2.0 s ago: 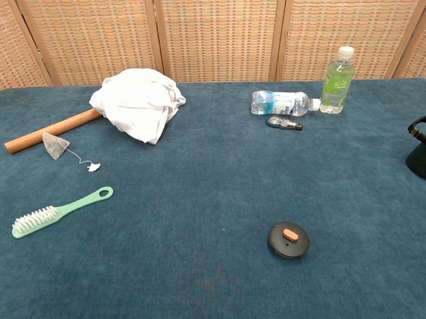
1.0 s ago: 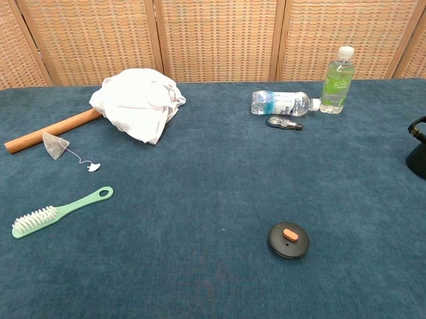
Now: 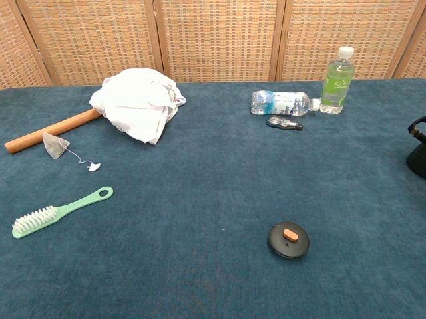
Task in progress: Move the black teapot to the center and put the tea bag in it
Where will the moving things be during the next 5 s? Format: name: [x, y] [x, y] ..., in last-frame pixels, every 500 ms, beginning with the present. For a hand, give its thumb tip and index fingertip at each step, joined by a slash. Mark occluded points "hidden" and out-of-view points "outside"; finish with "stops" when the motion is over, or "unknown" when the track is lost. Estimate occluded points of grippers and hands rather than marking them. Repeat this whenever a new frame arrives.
right robot hand: outside outside outside outside outside [424, 143]/[400, 126] [413, 154]/[379, 139] [415, 140]/[381, 127] [409, 137]/[381, 126] [418, 148]/[391, 139] [425, 155]/[411, 146]

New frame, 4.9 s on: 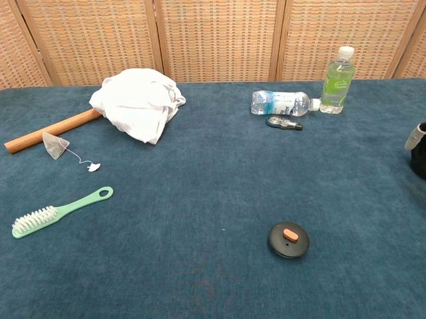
black teapot: [425, 158] [425, 160] [425, 160] [425, 160] [425, 160] [425, 161] [425, 162] [425, 170] [424, 173] [405, 159] [369, 147]
right robot hand: [425, 156]/[407, 148] [425, 152]/[424, 138] outside outside outside outside outside outside outside [417, 121]/[425, 112] [384, 112]/[405, 102]

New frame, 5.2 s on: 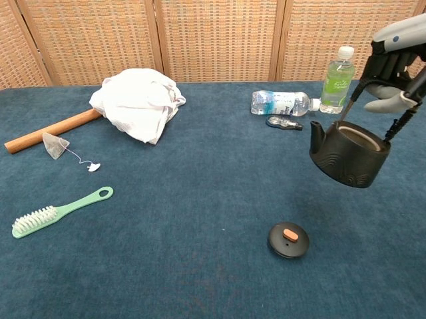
black teapot: [353, 143] [313, 139] [285, 146] [265, 157] [245, 173] [233, 185] [229, 188] stops
right robot hand: [365, 107]/[393, 96] [320, 107]/[345, 98] [289, 116]/[311, 108] [266, 129]/[286, 120] [243, 147]/[261, 138] [230, 159]/[248, 151] [228, 166]/[242, 161] [231, 163]/[233, 160] [239, 148]/[229, 141] [279, 123]/[256, 109] [352, 97]/[323, 75]

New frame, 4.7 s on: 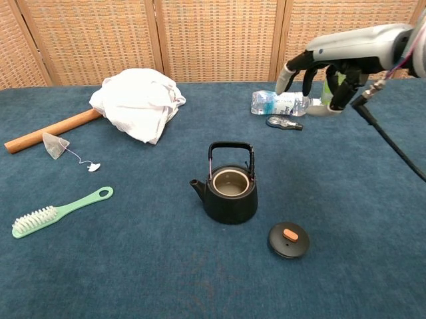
left robot hand: outside outside outside outside [16, 144]/[49, 117] [48, 147]/[77, 127] [67, 153]/[85, 142] [74, 159]/[83, 150] [81, 164]/[89, 155] [86, 169]/[93, 161] [90, 171]/[96, 163]
right robot hand: [308, 110]/[278, 93] [391, 85]/[363, 60] outside outside outside outside outside outside outside outside outside

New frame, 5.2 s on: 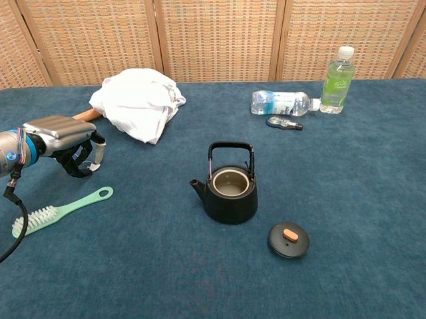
pyramid tea bag with string and tag: [57, 146] [57, 146] [57, 146] [57, 146] [57, 146] [62, 147] [89, 156] [123, 161] [158, 140] [126, 106] [199, 197]
left robot hand: [91, 171]/[97, 163] [93, 173]/[99, 165] [94, 170]/[99, 166] [95, 166]/[98, 167] [94, 158]/[97, 162] [90, 134]/[93, 138] [72, 92]/[76, 97] [67, 48]/[74, 54] [87, 6]/[95, 15] [139, 15]/[147, 25] [175, 71]/[181, 78]

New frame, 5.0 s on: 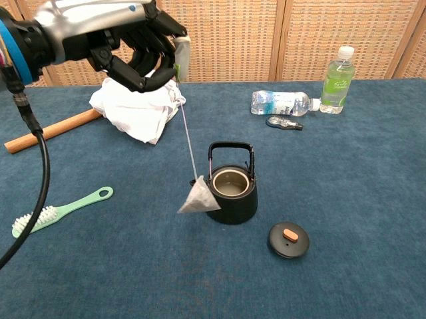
pyramid tea bag with string and tag: [199, 197] [196, 171] [192, 166] [213, 172] [246, 170] [254, 168] [245, 171] [228, 178] stops
left robot hand: [175, 71]/[181, 78] [194, 98]/[199, 104] [213, 80]/[218, 86] [227, 70]/[233, 76] [236, 74]/[241, 81] [224, 79]/[229, 86] [206, 80]/[211, 88] [197, 97]/[202, 104] [186, 116]/[204, 112] [169, 132]/[217, 104] [151, 155]/[213, 119]

